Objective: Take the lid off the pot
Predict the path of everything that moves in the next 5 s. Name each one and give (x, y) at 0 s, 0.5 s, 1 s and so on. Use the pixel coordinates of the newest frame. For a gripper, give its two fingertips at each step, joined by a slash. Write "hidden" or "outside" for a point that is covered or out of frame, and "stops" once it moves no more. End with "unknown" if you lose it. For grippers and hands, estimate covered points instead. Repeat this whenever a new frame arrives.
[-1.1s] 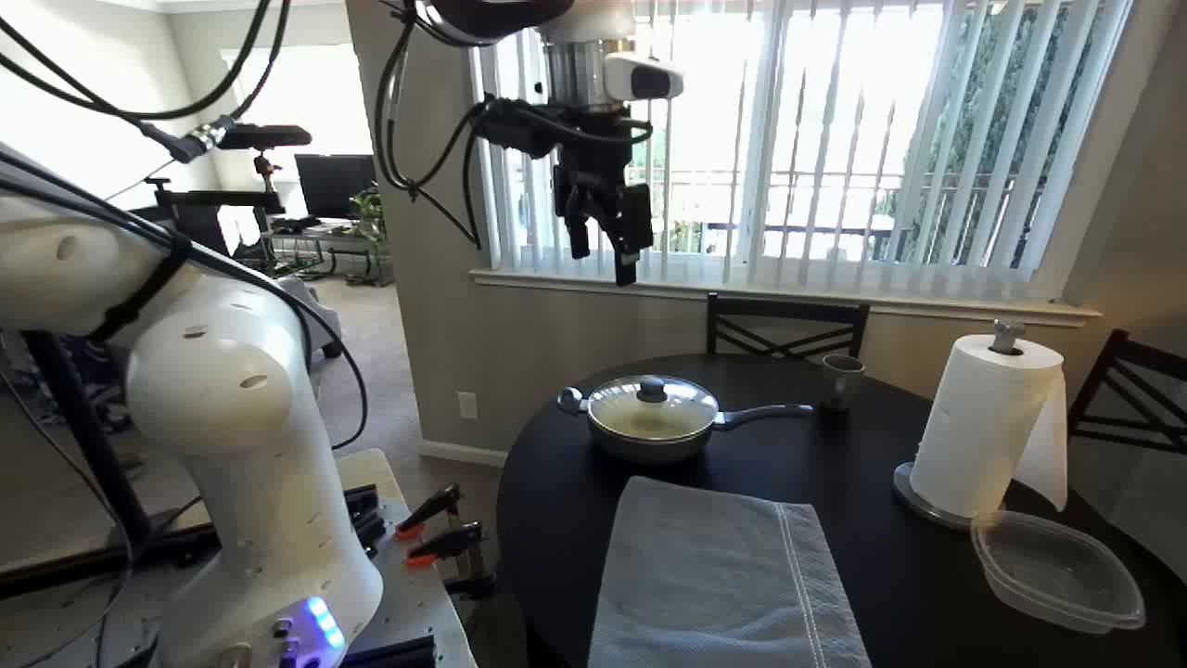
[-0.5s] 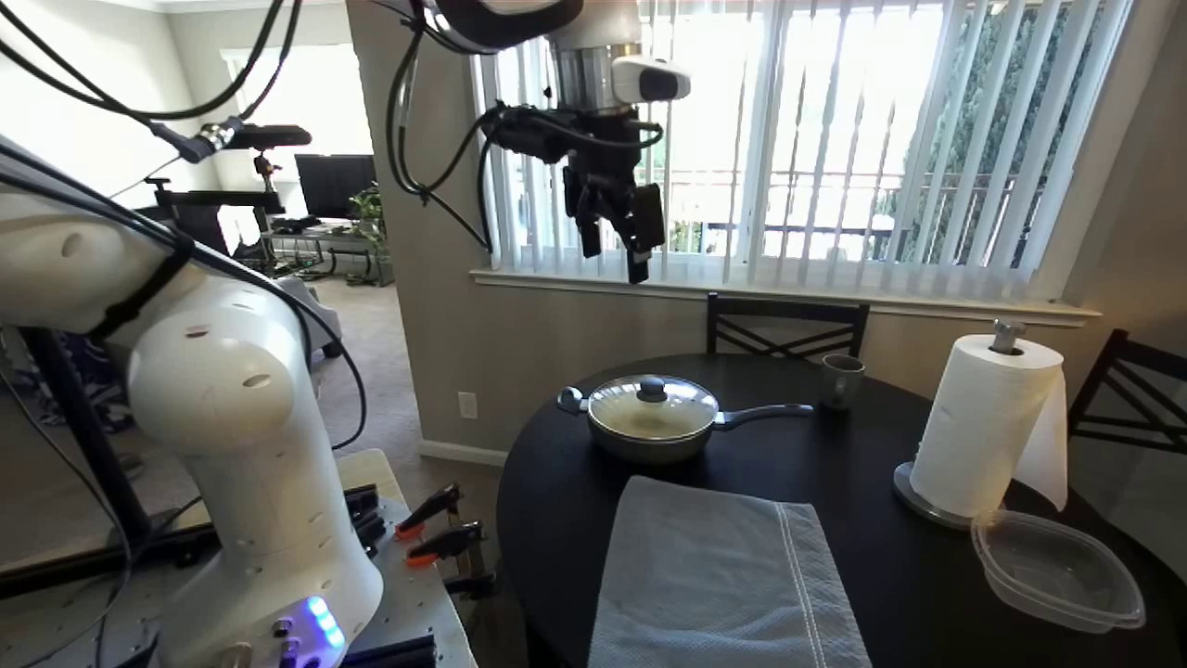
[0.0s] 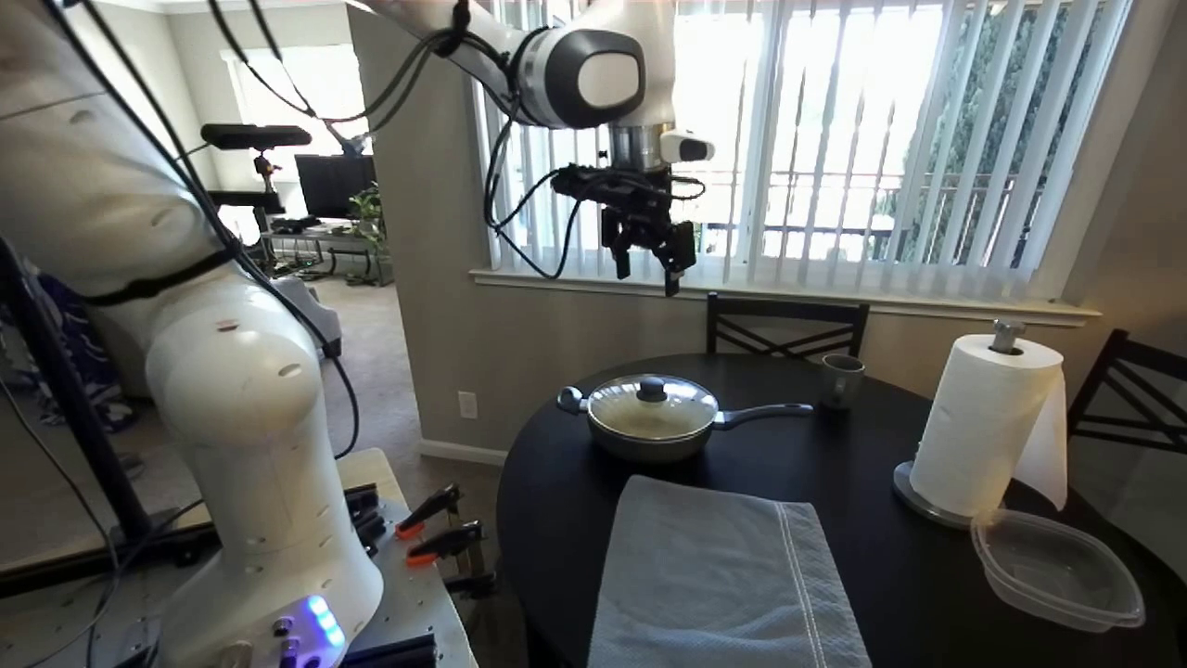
gripper: (670, 294)/(626, 279) (685, 294)/(638, 294) (702, 289)/(653, 293) (699, 292)/(651, 295) (686, 337)/(642, 332) (678, 350)/(635, 345) (663, 377)/(621, 371) (668, 384)/(627, 378) (673, 389)/(632, 383) stops

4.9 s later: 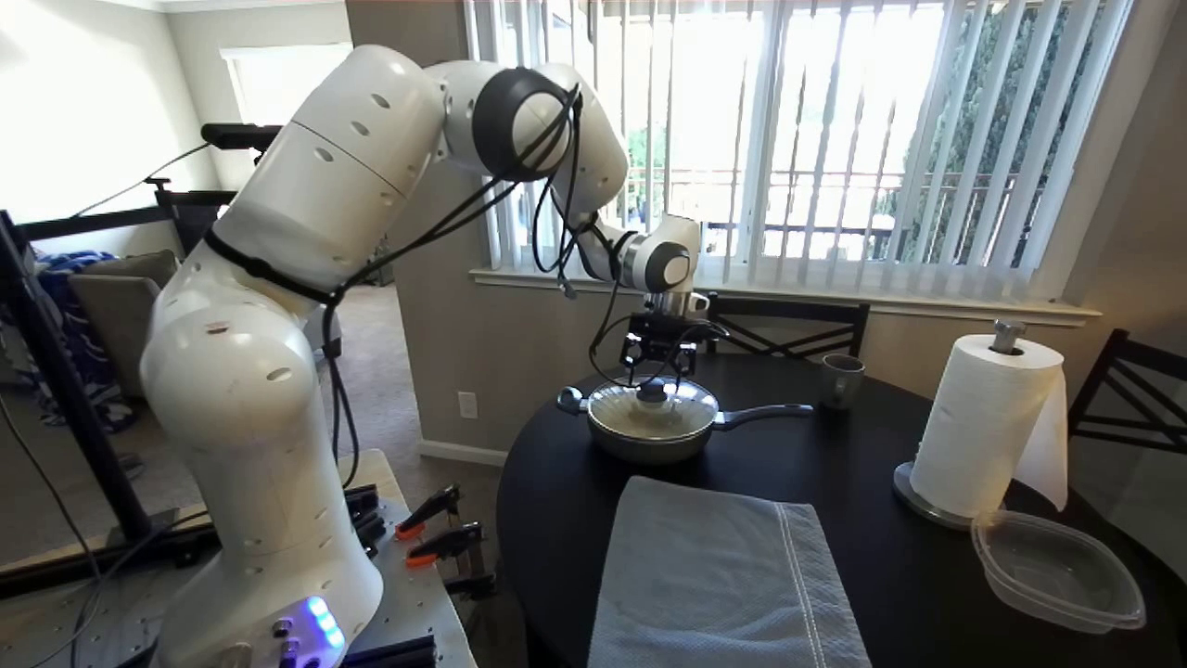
glass pot lid with knob: (653, 405) (653, 405) (653, 405) (659, 400) (665, 409) (673, 439) (681, 469) (682, 500) (684, 530) (679, 543) (677, 550)
gripper: (675, 393)/(634, 385) (668, 398)/(638, 393) (667, 395)/(642, 391) (672, 391)/(646, 388) (678, 381)/(652, 378) (693, 406)/(666, 399) (691, 462)/(668, 443) (686, 497)/(669, 472) (688, 524)/(675, 498) (682, 529)/(670, 503) (689, 501)/(669, 468)

